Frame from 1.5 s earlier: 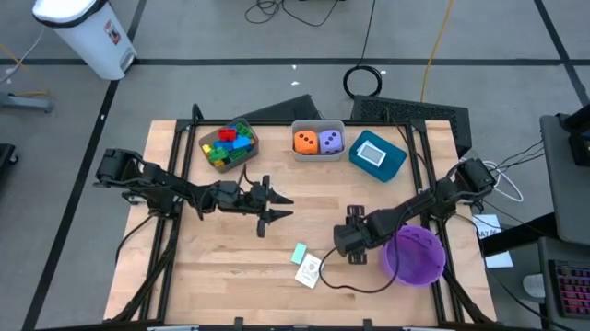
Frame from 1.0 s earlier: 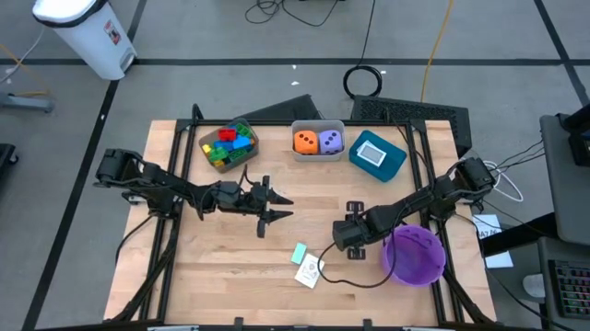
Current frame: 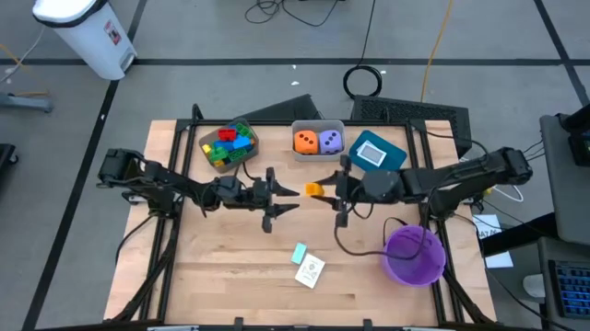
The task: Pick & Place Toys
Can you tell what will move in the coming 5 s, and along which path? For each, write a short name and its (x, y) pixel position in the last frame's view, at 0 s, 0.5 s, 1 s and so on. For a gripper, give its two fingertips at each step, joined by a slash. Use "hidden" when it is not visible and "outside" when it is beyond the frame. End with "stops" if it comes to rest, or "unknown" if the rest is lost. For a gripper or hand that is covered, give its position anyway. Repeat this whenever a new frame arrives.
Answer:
yellow toy brick: (314, 189) (308, 189) (302, 189) (301, 190) (301, 190) (301, 190) (295, 179) (265, 157) (231, 135) hidden hidden
robot's left gripper: (301, 194)/(300, 205) (315, 188)/(315, 199) (315, 189)/(315, 197) (315, 189)/(315, 197) (315, 187)/(315, 197) (315, 188)/(315, 197) (312, 180)/(313, 189) (272, 150)/(276, 157) (218, 136)/(224, 139) (204, 141)/(210, 143) (210, 145)/(216, 147)
robot's right gripper: (312, 194)/(313, 184) (302, 196)/(303, 186) (299, 196)/(300, 186) (300, 198)/(300, 187) (300, 198)/(301, 187) (301, 201)/(301, 187) (315, 195)/(315, 176) (320, 200)/(320, 182) (324, 200)/(325, 185) stops

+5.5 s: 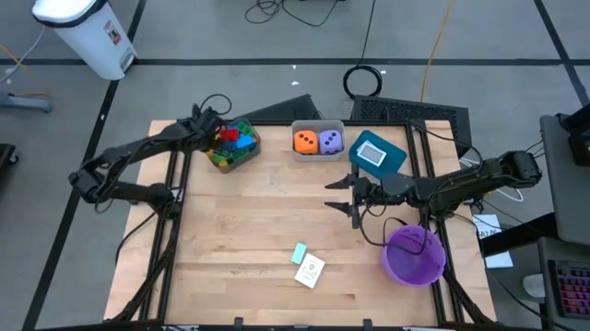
white playing card: (310, 270) (310, 270) (310, 270) (310, 270) (312, 261) (325, 217) (325, 214) (325, 214) (324, 215) (324, 214) (327, 207)
robot's left gripper: (208, 140)/(220, 144) (235, 131)/(243, 137) (278, 168)/(279, 180) (293, 196)/(291, 210) stops
robot's right gripper: (324, 201)/(325, 187) (324, 202)/(325, 187) (320, 236)/(318, 221) (318, 272)/(311, 259) (319, 273)/(313, 260) (330, 228)/(327, 215) (324, 221)/(321, 206) (325, 220)/(320, 201) (324, 224)/(318, 204) (325, 222)/(320, 203) (328, 214)/(324, 198)

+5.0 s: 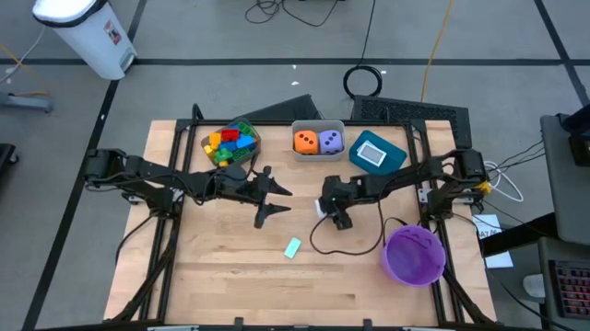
white playing card: (327, 207) (349, 165) (361, 158) (370, 153) (372, 151) hidden hidden (372, 151) stops
robot's left gripper: (293, 195)/(291, 209) (293, 194)/(291, 208) (293, 194)/(291, 208) (293, 194)/(292, 208) (293, 194)/(291, 208) (291, 209)/(290, 223) (301, 230)/(303, 243) (297, 234)/(304, 246) (291, 236)/(299, 246) (281, 234)/(288, 244) (279, 230)/(284, 237)
robot's right gripper: (328, 214)/(324, 198) (348, 173)/(351, 156) (366, 151)/(375, 137) (367, 154)/(377, 140) (365, 149)/(376, 134) (340, 169)/(345, 152) (327, 204)/(326, 184) (332, 208)/(331, 188) stops

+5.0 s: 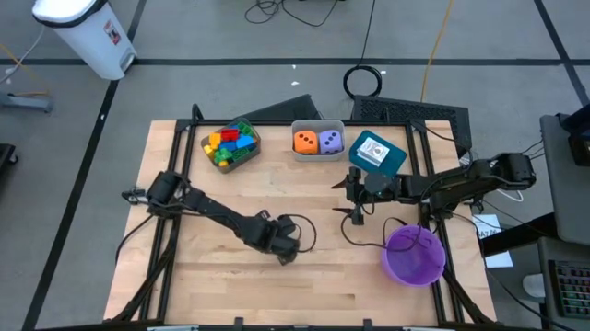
robot's left gripper: (279, 230)/(284, 237) (262, 185)/(268, 193) (241, 137)/(248, 143) (243, 140)/(249, 146) (244, 137)/(252, 145) (252, 131)/(258, 138) (241, 151)/(241, 152) (232, 158)/(232, 160) (233, 165)/(234, 167) (236, 172)/(236, 174) (238, 177)/(238, 180)
robot's right gripper: (332, 208)/(331, 189) (332, 208)/(331, 188) (331, 207)/(331, 188) (331, 207)/(331, 188) (331, 207)/(331, 188) (332, 203)/(332, 184) (353, 184)/(354, 173) (367, 179)/(368, 172) (370, 180)/(370, 176) (372, 181)/(372, 181) (369, 187)/(369, 186)

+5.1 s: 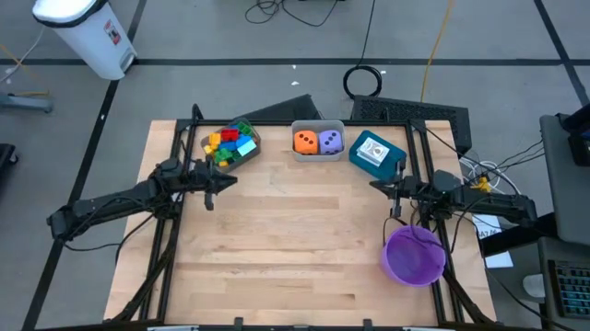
purple bucket: (413, 256) (413, 256) (413, 256) (414, 258) (416, 261) (415, 265) (414, 270) stops
robot's right gripper: (369, 186)/(369, 186) (368, 186)/(369, 186) (368, 186)/(369, 185) (368, 186)/(369, 186) (377, 218)/(377, 218) (379, 221)/(379, 221) (372, 186)/(372, 186) stops

